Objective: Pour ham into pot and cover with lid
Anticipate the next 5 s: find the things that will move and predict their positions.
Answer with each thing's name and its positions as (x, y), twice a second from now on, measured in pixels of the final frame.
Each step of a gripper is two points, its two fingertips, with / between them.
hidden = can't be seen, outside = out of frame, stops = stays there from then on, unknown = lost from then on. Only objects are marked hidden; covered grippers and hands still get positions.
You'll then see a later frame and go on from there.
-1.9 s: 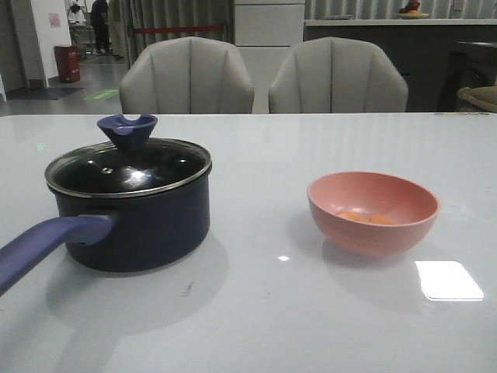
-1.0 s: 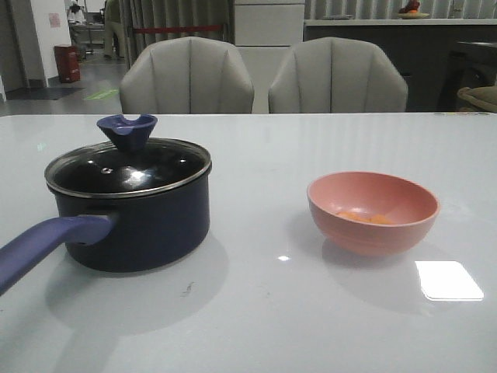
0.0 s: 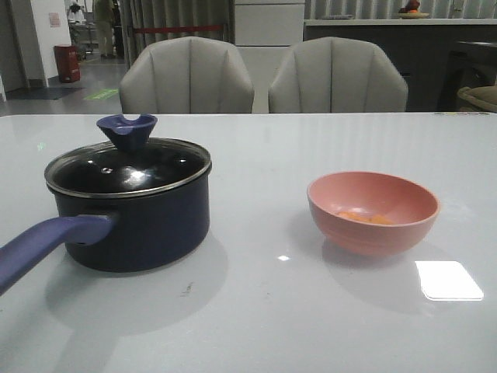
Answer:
glass pot lid with blue knob: (128, 162) (128, 162) (128, 162) (128, 162) (128, 162) (128, 162) (128, 162) (128, 162) (128, 162) (120, 147) (84, 163)
left gripper: outside outside outside outside (75, 66)/(150, 63) (85, 89)/(162, 89) (93, 115)/(172, 118) (94, 136)/(172, 138) (98, 140)/(167, 143) (87, 123)/(157, 126) outside

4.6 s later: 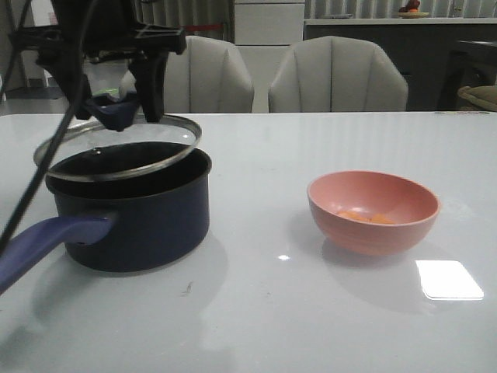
glass pot lid with blue knob: (118, 142) (74, 169) (31, 195) (4, 213) (5, 221) (7, 228) stops

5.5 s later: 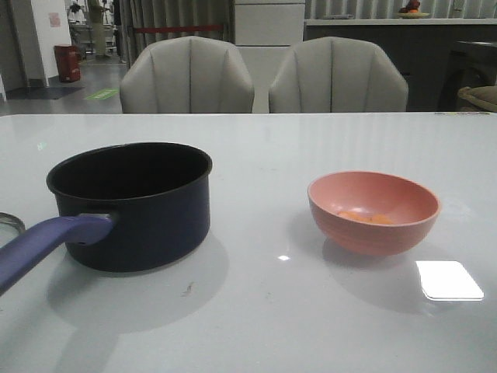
pink bowl: (374, 212) (374, 212) (371, 204) (368, 197) (256, 110) (160, 50) (121, 87) (120, 102) (122, 51) (148, 27) (186, 11)
orange ham slices: (367, 221) (367, 221) (368, 214) (370, 206) (258, 131) (166, 86) (139, 142) (134, 162) (134, 107) hidden hidden
right gripper: outside (445, 145)/(495, 143) (424, 174)/(461, 176) (403, 203)/(426, 208) (290, 109)/(313, 114) (174, 52)/(198, 60) (135, 127)/(155, 132) (139, 145)/(159, 146) (137, 99)/(157, 101) outside outside

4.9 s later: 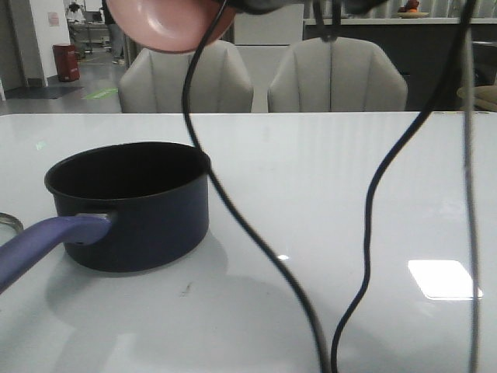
pink bowl: (171, 6) (288, 44) (391, 123) (385, 203) (386, 214) stops
right gripper: outside (334, 44)/(365, 53) (419, 123)/(447, 124) (414, 196)/(442, 192) (407, 179)/(450, 175) outside outside outside outside outside outside

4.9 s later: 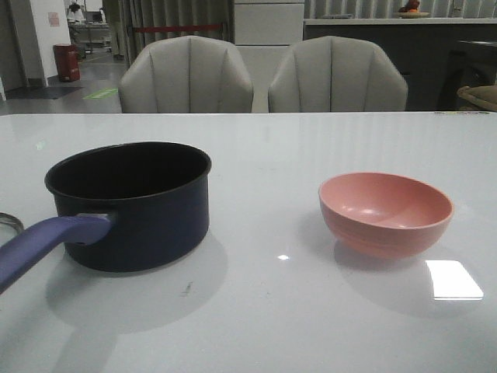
glass pot lid with blue knob: (8, 228) (8, 228) (8, 228) (8, 228) (8, 219) (8, 211) (8, 184) (39, 115) (100, 126) (121, 150) (123, 153)
left gripper: outside outside outside outside outside outside outside outside (65, 111)/(127, 117) (88, 134)/(147, 142) (92, 137)/(151, 145)

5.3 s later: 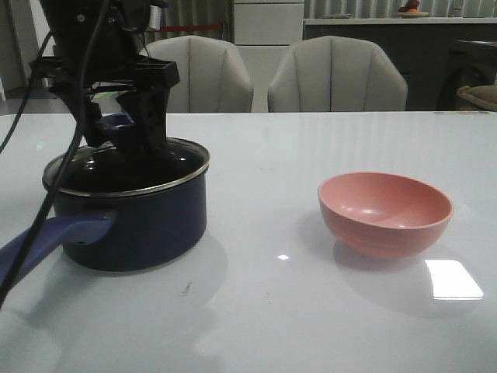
left gripper: (96, 145)/(155, 152) (81, 104)/(146, 109) (64, 57)/(136, 61) (50, 19)/(127, 22) outside outside outside outside outside outside outside

